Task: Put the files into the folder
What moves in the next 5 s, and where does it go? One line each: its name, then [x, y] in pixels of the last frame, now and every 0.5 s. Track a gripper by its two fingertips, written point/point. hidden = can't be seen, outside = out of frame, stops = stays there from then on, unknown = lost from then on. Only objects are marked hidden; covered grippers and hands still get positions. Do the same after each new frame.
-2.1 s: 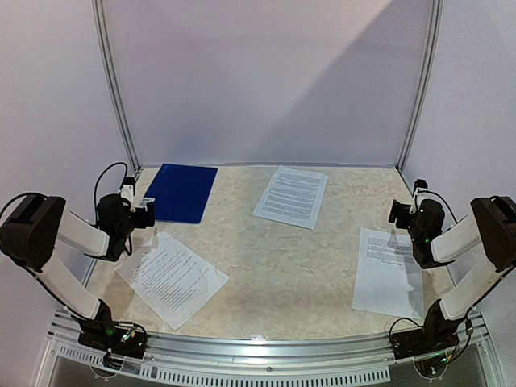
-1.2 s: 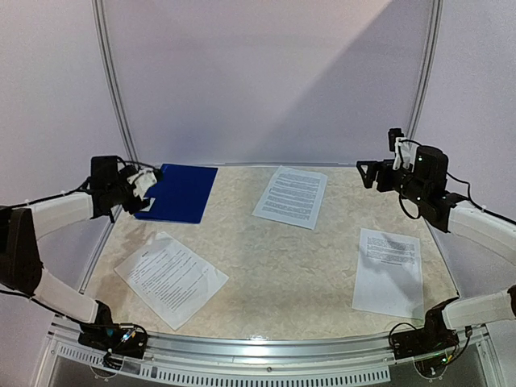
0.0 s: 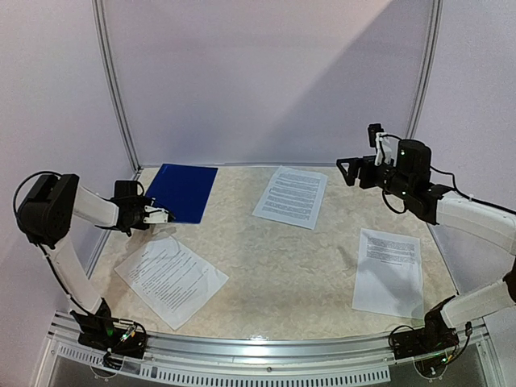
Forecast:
blue folder with metal clip: [179, 193] [181, 191] [182, 190] [186, 186] [196, 189] [205, 192] [205, 196] [203, 193] [223, 212] [246, 242] [249, 248]
robot's left gripper: [147, 201]/[145, 218] [151, 201]/[149, 217] [152, 198]/[151, 211] [157, 195]/[157, 196] [163, 166]/[163, 166] [172, 187]/[173, 187] [175, 200]/[176, 200] [147, 191]/[163, 198] [135, 191]/[154, 198] [137, 197]/[156, 203] [137, 198]/[156, 204]
robot's right gripper: [337, 162]/[362, 159] [333, 160]/[357, 156] [330, 163]/[354, 159] [324, 164]/[347, 160] [283, 168]/[305, 175] [238, 219]/[253, 237] [229, 212]/[231, 216] [241, 203]/[241, 203] [262, 198]/[262, 198] [300, 228]/[300, 228] [320, 248]/[327, 251]

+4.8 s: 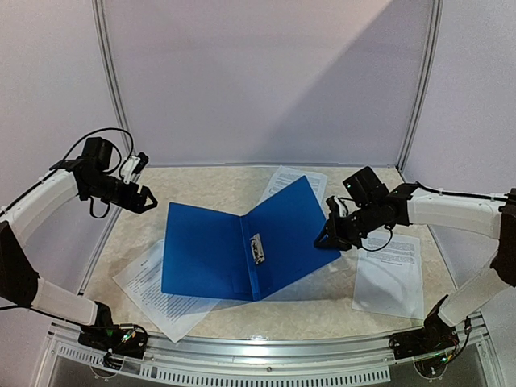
robot's left gripper: [137, 198]/[156, 204] [143, 204]/[164, 212] [165, 227]/[182, 226] [179, 226]/[185, 222] [186, 229]/[187, 227] stops
robot's right gripper: [315, 245]/[319, 247] [323, 254]/[334, 258] [334, 231]/[362, 231] [278, 236]/[290, 237] [257, 260]/[263, 261] [257, 264]/[259, 265] [260, 254]/[263, 254] [261, 276]/[260, 268] [261, 268]/[259, 261] stops

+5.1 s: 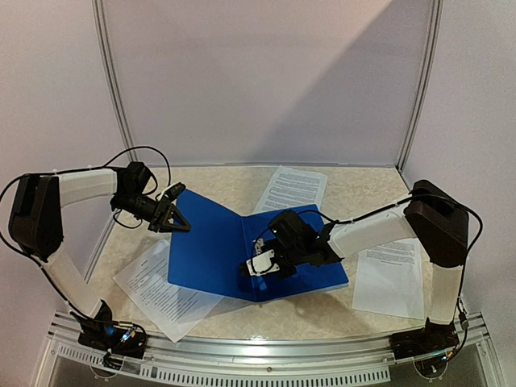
robot's right gripper: [260, 265]/[259, 263] [260, 264]/[260, 264] [260, 264]/[260, 264] [262, 265]/[262, 265] [263, 263]/[263, 263] [258, 244]/[258, 244] [253, 231]/[253, 230] [259, 235]/[261, 215] [259, 263]/[256, 231] [251, 247]/[252, 218] [248, 232]/[253, 204]

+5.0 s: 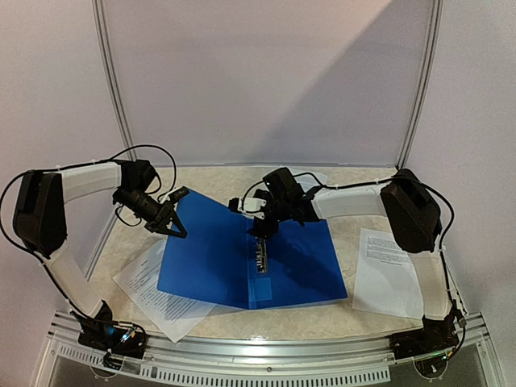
white sheet with short paragraphs: [389, 272] [389, 272] [389, 272] [389, 272] [392, 271] [388, 264] [345, 240] [311, 256] [299, 259] [295, 257] [294, 260]
robot's left gripper: [185, 235]/[186, 235] [185, 236]/[187, 236] [183, 236]/[189, 233] [182, 230]/[188, 229] stops
robot's right gripper: [248, 232]/[252, 204] [245, 215]/[256, 188] [370, 180]/[400, 179] [407, 252]/[433, 262] [407, 256]/[413, 259] [403, 241]/[403, 241] [362, 216]/[362, 216] [328, 234]/[328, 234] [316, 236]/[319, 236] [307, 233]/[307, 233] [309, 236]/[309, 236]

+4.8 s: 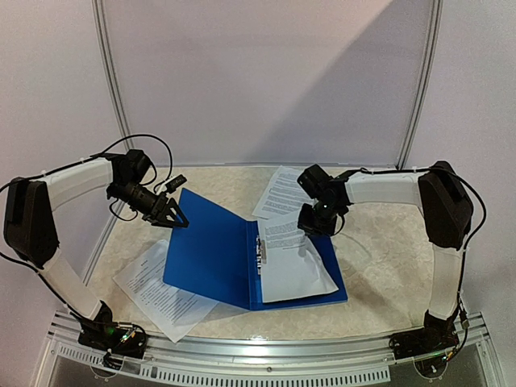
robot's right gripper: [306, 234]/[306, 234] [310, 238]/[310, 238] [306, 237]/[311, 239] [308, 226]/[327, 230] [318, 237]/[318, 237] [317, 244]/[317, 244] [307, 242]/[307, 242] [308, 248]/[308, 248] [290, 245]/[290, 245] [282, 250]/[282, 250] [278, 247]/[278, 247]

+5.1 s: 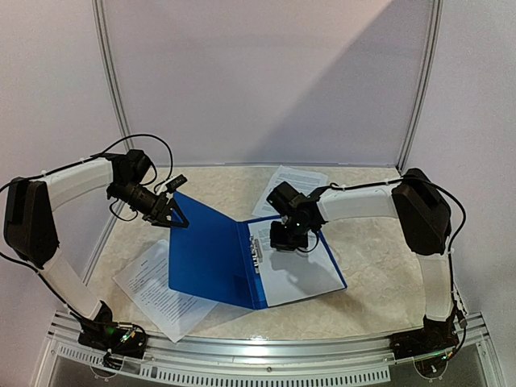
white sheet with spaced text lines: [171, 288] [171, 288] [171, 288] [171, 288] [171, 288] [161, 265] [143, 224] [137, 196] [150, 191] [179, 210] [205, 204]
robot's left gripper: [182, 226]/[188, 225] [168, 212]/[180, 214] [130, 208]/[142, 221] [154, 228]/[158, 244] [160, 235]/[162, 251] [161, 247]/[161, 247] [134, 202]/[135, 203] [110, 141]/[110, 141] [125, 136]/[125, 137] [148, 147]/[148, 150] [146, 124]/[146, 171]
robot's right gripper: [278, 247]/[278, 247] [273, 218]/[279, 218] [281, 204]/[295, 203] [289, 206]/[303, 206] [290, 206]/[304, 205] [293, 204]/[308, 203] [286, 201]/[301, 199] [235, 154]/[251, 144] [170, 169]/[193, 143] [175, 184]/[175, 184] [210, 196]/[210, 196]

